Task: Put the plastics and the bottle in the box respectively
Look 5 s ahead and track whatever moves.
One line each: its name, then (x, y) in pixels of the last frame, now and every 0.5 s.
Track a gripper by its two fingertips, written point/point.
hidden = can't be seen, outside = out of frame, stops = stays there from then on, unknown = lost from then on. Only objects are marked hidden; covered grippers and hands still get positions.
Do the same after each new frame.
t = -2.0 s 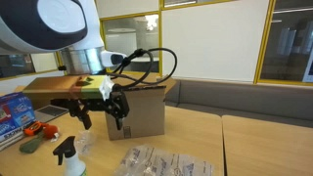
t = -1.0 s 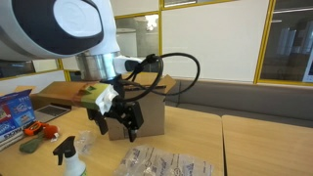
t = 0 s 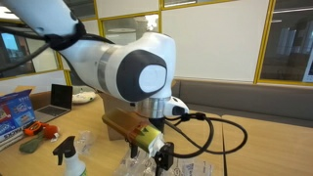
clear plastic air pillow: hidden hidden hidden hidden hidden hidden hidden (170, 174) (161, 146) (139, 102) (115, 69)
gripper: (158, 174)/(135, 158) outside/(141, 163) outside outside outside outside outside outside (165, 154)/(164, 149) (143, 105)/(141, 102) (117, 67)/(114, 66)

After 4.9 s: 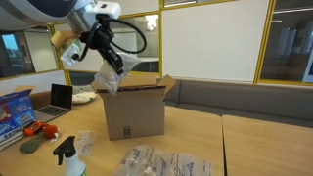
clear plastic air pillow: (116, 71) (110, 64) (123, 66) (133, 77) hidden hidden hidden hidden hidden hidden hidden
gripper: (121, 74)/(119, 72) (115, 63)/(112, 62) (127, 69)/(124, 68) (136, 78)/(134, 77) (142, 84)/(134, 79) (149, 85)/(137, 79) (156, 80)/(143, 75) (168, 88)/(153, 82) (178, 117)/(161, 108) (189, 138)/(168, 129) (205, 157)/(182, 147)

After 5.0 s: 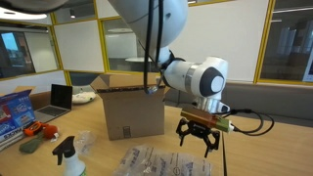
printed plastic air pillow strip: (163, 164) (163, 164) (163, 164) (165, 162) (167, 159) (166, 152) (163, 133) (153, 107) (136, 84) (117, 63) (113, 58)
gripper: (205, 157)/(182, 147) (211, 171)/(188, 160) (208, 173)/(187, 162) outside/(187, 167) outside/(191, 171) (193, 163)/(191, 161) (183, 130)/(180, 128) (172, 96)/(169, 96) (149, 58)/(146, 58) (122, 32)/(119, 32) (127, 35)/(125, 36)

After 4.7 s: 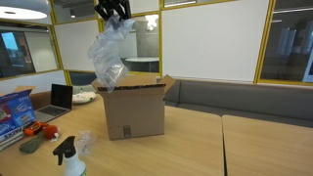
printed plastic air pillow strip: (109, 53) (116, 63) (124, 74) (131, 83) hidden hidden hidden hidden hidden hidden hidden
gripper: (122, 31)/(119, 32) (132, 41)/(130, 41) (138, 58)/(136, 58) (143, 74)/(139, 74) (150, 80)/(138, 79) (152, 77)/(137, 76) (135, 63)/(119, 63) (105, 65)/(87, 65) (77, 85)/(56, 84) (73, 109)/(52, 108) (78, 122)/(60, 120)

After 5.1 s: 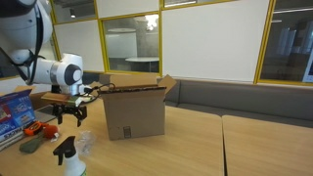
small clear plastic air pillow: (85, 142) (85, 142) (84, 143) (84, 143) (81, 137) (78, 130) (72, 117) (66, 87) (79, 68) (105, 65) (120, 76)
open cardboard box: (134, 106) (135, 106) (137, 106) (138, 106) (139, 106) stops
gripper: (79, 126)/(61, 124) (82, 135)/(66, 133) (89, 138)/(74, 138) (91, 143)/(79, 142) (89, 145)/(84, 144) (86, 138)/(85, 137) (77, 116)/(75, 116) (68, 86)/(66, 87) (80, 64)/(78, 65) (114, 61)/(112, 61) (129, 76)/(128, 75)

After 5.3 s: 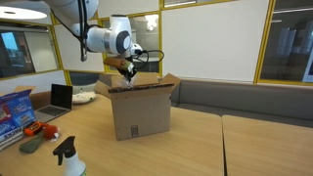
gripper: (130, 81)/(128, 81) (134, 94)/(129, 92) (138, 97)/(127, 93) (136, 86)/(123, 82) (124, 77)/(110, 74) (103, 90)/(85, 88) (92, 117)/(72, 114) (86, 134)/(64, 130) (79, 143)/(54, 139) (77, 146)/(52, 143) (79, 149)/(55, 147)

